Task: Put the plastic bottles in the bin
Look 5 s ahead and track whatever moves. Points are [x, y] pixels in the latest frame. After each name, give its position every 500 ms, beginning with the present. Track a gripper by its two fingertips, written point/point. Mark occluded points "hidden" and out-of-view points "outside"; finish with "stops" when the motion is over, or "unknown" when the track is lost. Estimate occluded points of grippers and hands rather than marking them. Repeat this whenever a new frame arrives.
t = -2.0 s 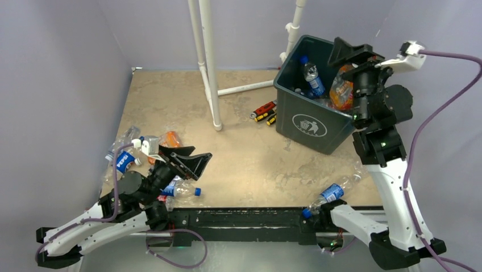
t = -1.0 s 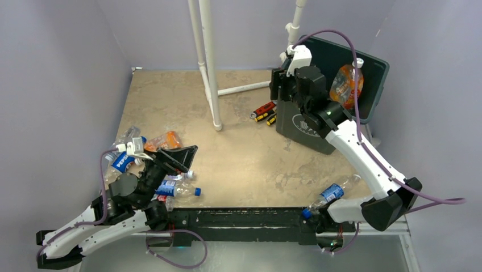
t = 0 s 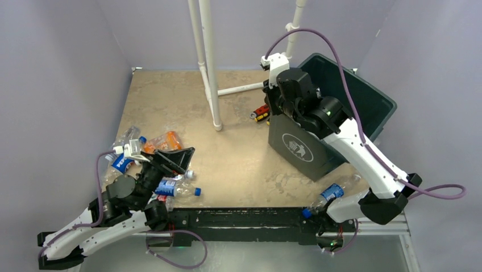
dark green bin: [330, 116] [313, 118] [296, 121] [270, 123] [270, 123] [270, 123] [270, 123] [270, 123] [271, 122] [274, 118] [278, 113]
large orange bottle with white cap: hidden hidden hidden [295, 130] [295, 130] [295, 130] [295, 130] [295, 130] [297, 130] [300, 127] [303, 124]
small blue-label bottle: hidden hidden hidden [253, 111] [253, 111] [253, 111] [253, 111] [253, 111] [254, 110] [260, 105] [263, 100]
robot's left gripper: [179, 149]/[193, 147] [179, 149]/[194, 147] [179, 149]/[194, 147] [182, 150]/[198, 148] [180, 144]/[200, 144] [201, 141]/[220, 154] [219, 154]/[235, 171] [227, 157]/[242, 168] [227, 154]/[244, 162] [228, 149]/[246, 154] [232, 145]/[251, 149]
robot's right gripper: [268, 98]/[271, 97] [250, 111]/[253, 109] [232, 125]/[234, 122] [212, 138]/[220, 127] [248, 130]/[270, 109] [270, 131]/[289, 114] [277, 114]/[301, 103] [279, 111]/[306, 105] [288, 108]/[314, 106] [289, 110]/[316, 110] [281, 119]/[302, 109]

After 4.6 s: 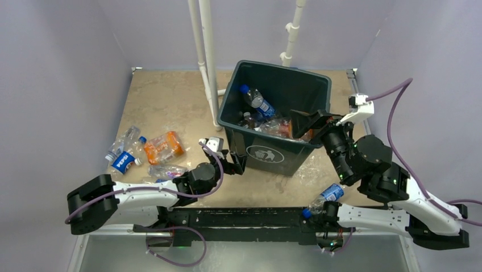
large Pepsi bottle with blue cap: [172, 189] hidden [172, 189] [172, 189] [172, 189] [172, 189] [172, 189] [172, 187] [171, 185] [171, 184] [181, 179]
clear bottle with white cap: [171, 174] [171, 174] [171, 174] [171, 174] [171, 174] hidden [171, 172] [174, 167] [178, 161] [181, 155] [181, 155]
crushed orange-label bottle: [163, 147] [163, 147] [163, 147] [161, 147] [161, 147] [161, 147] [162, 146] [163, 140] [165, 133] [167, 127] [167, 127]
robot's left gripper: [229, 149]/[247, 153] [233, 145]/[252, 149] [212, 137]/[234, 138] [174, 143]/[195, 136] [158, 156]/[180, 144] [161, 158]/[182, 145] [161, 161]/[180, 147] [159, 161]/[178, 147] [151, 157]/[169, 142] [144, 157]/[161, 142] [143, 146]/[161, 133]
robot's right gripper: [290, 109]/[316, 110] [267, 128]/[287, 114] [246, 160]/[255, 140] [229, 173]/[236, 159] [231, 172]/[240, 163] [233, 169]/[246, 158] [212, 207]/[222, 188] [195, 201]/[206, 183] [188, 197]/[197, 183] [192, 195]/[196, 188] [210, 190]/[213, 181]

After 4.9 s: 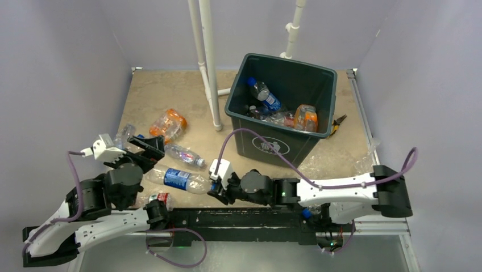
large Pepsi bottle with blue cap: [179, 180] [193, 169] [219, 168] [235, 163] [234, 163] [232, 163] [221, 162] [219, 159] [217, 157] [218, 158] [238, 137]
robot's left gripper: [144, 149]/[162, 136] [164, 109]/[188, 126] [218, 128]/[226, 161] [231, 145]/[232, 177] [236, 153]/[236, 176] [238, 160]/[238, 174] [237, 159]/[237, 174] [236, 155]/[237, 170] [234, 154]/[235, 170] [234, 151]/[235, 174] [169, 133]/[180, 164]
robot's right gripper: [208, 191]/[211, 183] [224, 179]/[228, 170] [252, 181]/[256, 172] [261, 170]/[265, 160] [255, 169]/[259, 159] [251, 176]/[259, 146] [273, 162]/[279, 126] [220, 159]/[231, 125] [213, 154]/[222, 124] [209, 141]/[213, 131] [282, 77]/[290, 68]

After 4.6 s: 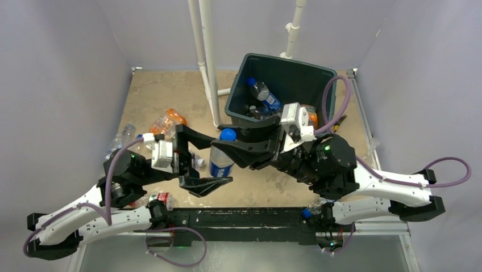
large Pepsi bottle with blue cap: [222, 156] [244, 131] [266, 106] [276, 93] [274, 89] stops
clear bottle with white cap: [181, 155] [181, 155] [181, 155] [181, 155] [181, 155] [181, 155] hidden [181, 155] [181, 155] [184, 153] [192, 150]
robot's left gripper: [227, 142]/[232, 177] [160, 131]/[172, 158] [171, 130]/[189, 135] [154, 136]/[170, 131] [145, 139]/[162, 127] [155, 142]/[178, 129] [163, 148]/[182, 132] [175, 158]/[187, 138] [178, 163]/[188, 143] [182, 159]/[189, 146] [178, 144]/[184, 135]
robot's right gripper: [214, 137]/[219, 126] [310, 44]/[321, 39] [289, 41]/[298, 41] [275, 58]/[290, 59] [284, 54]/[310, 52] [276, 120]/[289, 94] [281, 144]/[289, 114] [287, 151]/[296, 119] [288, 153]/[297, 121] [287, 153]/[296, 123] [282, 153]/[290, 123]

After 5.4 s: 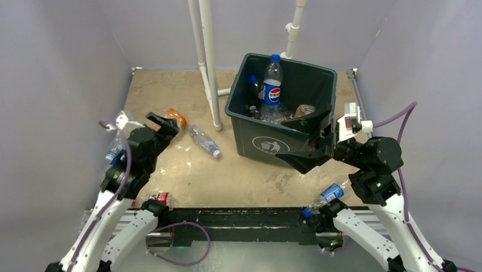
clear bottle with white cap: [203, 141] [203, 141] [203, 141] [200, 145] [186, 137] [156, 126] [149, 119] [145, 123] [142, 125] [140, 126] [178, 130]
robot's left gripper: [160, 136]/[175, 120] [182, 152]/[199, 137] [191, 146]/[207, 132] [198, 142]/[204, 136] [183, 132]/[185, 128] [156, 118]/[157, 116] [148, 108]/[148, 107] [143, 111]/[142, 112] [141, 114]/[140, 114] [141, 115]/[140, 116] [103, 122]/[117, 128]
robot's right gripper: [276, 150]/[281, 121] [279, 150]/[284, 121] [279, 153]/[284, 124] [282, 156]/[287, 126] [275, 150]/[279, 124] [214, 174]/[216, 142] [187, 170]/[199, 145] [174, 164]/[186, 142] [167, 161]/[176, 143] [164, 155]/[169, 147] [201, 153]/[206, 144]

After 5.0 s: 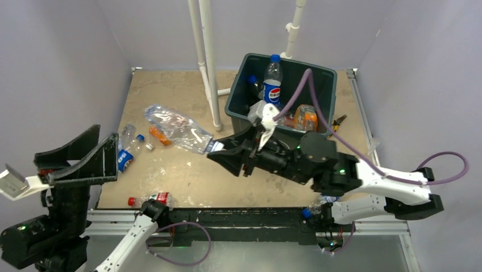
clear bottle with white cap: [182, 130] [213, 155] [211, 154] [205, 154] [205, 150] [203, 149] [197, 150] [194, 144] [196, 142] [199, 143] [202, 145]
robot's left gripper: [97, 123]/[115, 132] [170, 116]/[188, 153] [192, 128]/[203, 163] [201, 130]/[209, 163] [203, 131]/[211, 160] [210, 135]/[214, 156] [212, 140]/[214, 157] [205, 135]/[207, 142] [207, 134]/[209, 141] [206, 139]/[207, 146] [203, 131]/[208, 155]
robot's right gripper: [208, 151]/[213, 142] [236, 172]/[240, 163] [232, 164]/[237, 154] [224, 163]/[228, 153] [220, 157]/[225, 146] [216, 153]/[220, 142] [209, 170]/[216, 139] [218, 162]/[229, 124] [178, 148]/[196, 118] [166, 135]/[182, 112] [171, 135]/[181, 121]

